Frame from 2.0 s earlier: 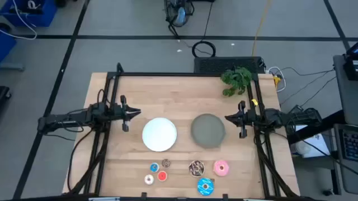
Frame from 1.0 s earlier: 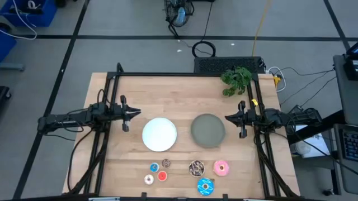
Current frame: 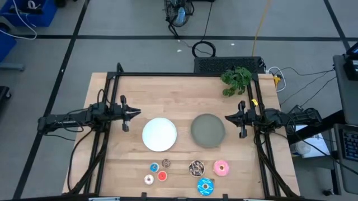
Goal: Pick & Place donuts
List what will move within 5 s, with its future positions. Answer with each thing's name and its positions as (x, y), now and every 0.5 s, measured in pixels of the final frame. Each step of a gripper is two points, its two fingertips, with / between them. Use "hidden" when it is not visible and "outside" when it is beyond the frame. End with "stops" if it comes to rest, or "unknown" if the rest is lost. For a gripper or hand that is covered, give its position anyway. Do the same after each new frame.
robot's left gripper: (141, 110)/(142, 112) (141, 110)/(142, 112) (141, 110)/(142, 112) (141, 110)/(142, 112) (141, 110)/(142, 112) (141, 110)/(142, 112) (141, 109)/(141, 111) (140, 106)/(141, 108) (140, 105)/(140, 106) stops
robot's right gripper: (224, 119)/(224, 119) (224, 119)/(224, 119) (224, 119)/(224, 119) (224, 119)/(224, 119) (224, 119)/(224, 119) (224, 119)/(224, 119) (224, 119)/(224, 119) (224, 121)/(224, 121) (224, 119)/(224, 119) (222, 134)/(222, 134) (230, 147)/(230, 147)

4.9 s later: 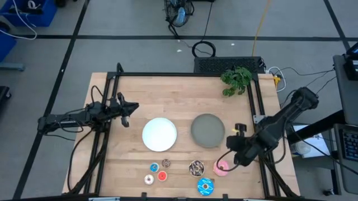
large pink donut: (221, 168) (221, 168) (221, 168) (221, 168) (222, 168) (222, 166) (223, 163) (223, 156) (220, 152) (206, 137) (206, 130)
robot's right gripper: (230, 144)/(230, 144) (225, 162)/(225, 156) (223, 165)/(223, 157) (222, 168)/(223, 160) (223, 167)/(223, 160) (223, 163)/(223, 160) (223, 162)/(223, 162) (226, 151)/(226, 151) (223, 148)/(223, 148) (205, 137)/(205, 137) (204, 114)/(204, 113)

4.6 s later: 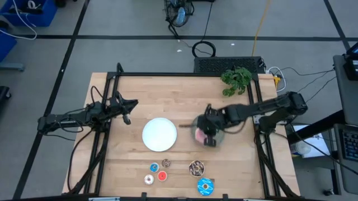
large pink donut: (203, 135) (206, 129) (209, 123) stops
robot's right gripper: (204, 131)/(204, 131) (206, 114)/(206, 113) (209, 120)/(209, 120) (209, 121)/(209, 120) (209, 119)/(209, 117) (208, 121)/(210, 114) (208, 119)/(210, 112) (202, 138)/(202, 134) (200, 147)/(200, 146) (201, 148)/(201, 147) (204, 154)/(204, 154)

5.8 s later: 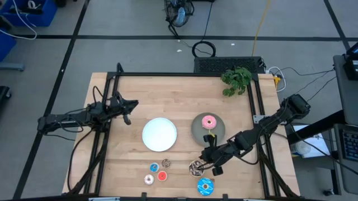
large chocolate donut: (196, 169) (196, 169) hidden hidden hidden (197, 169) (198, 166) (203, 150) (204, 142) (205, 137) (204, 134)
robot's right gripper: (200, 158)/(200, 158) (194, 158)/(194, 158) (192, 163)/(192, 163) (194, 165)/(193, 159) (196, 167)/(194, 157) (196, 168)/(194, 159) (197, 164)/(196, 162) (200, 148)/(200, 147) (201, 131)/(201, 131) (201, 132)/(201, 131) (203, 130)/(203, 130)

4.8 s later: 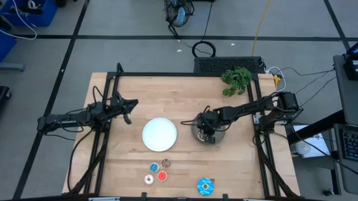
robot's right gripper: (204, 132)/(204, 131) (203, 131)/(203, 131) (201, 135)/(202, 130) (200, 132)/(200, 125) (199, 151)/(199, 145) (198, 156)/(198, 155) (195, 157)/(195, 157) (194, 162)/(194, 162) (204, 185)/(204, 185) (202, 185)/(203, 178) (204, 186)/(205, 175)

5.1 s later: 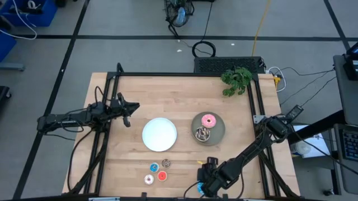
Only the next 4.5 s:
large blue donut: (205, 186) (205, 186) (206, 181) (210, 160) (220, 135) (218, 131) (216, 132) (214, 133) stops
robot's right gripper: (205, 184)/(206, 173) (205, 186)/(205, 175) (205, 180)/(205, 179) (212, 148)/(212, 147) (223, 132)/(223, 131) (220, 127)/(220, 127) (219, 130)/(220, 129) (217, 132)/(219, 128) (212, 133)/(216, 127) (214, 127)/(217, 121)

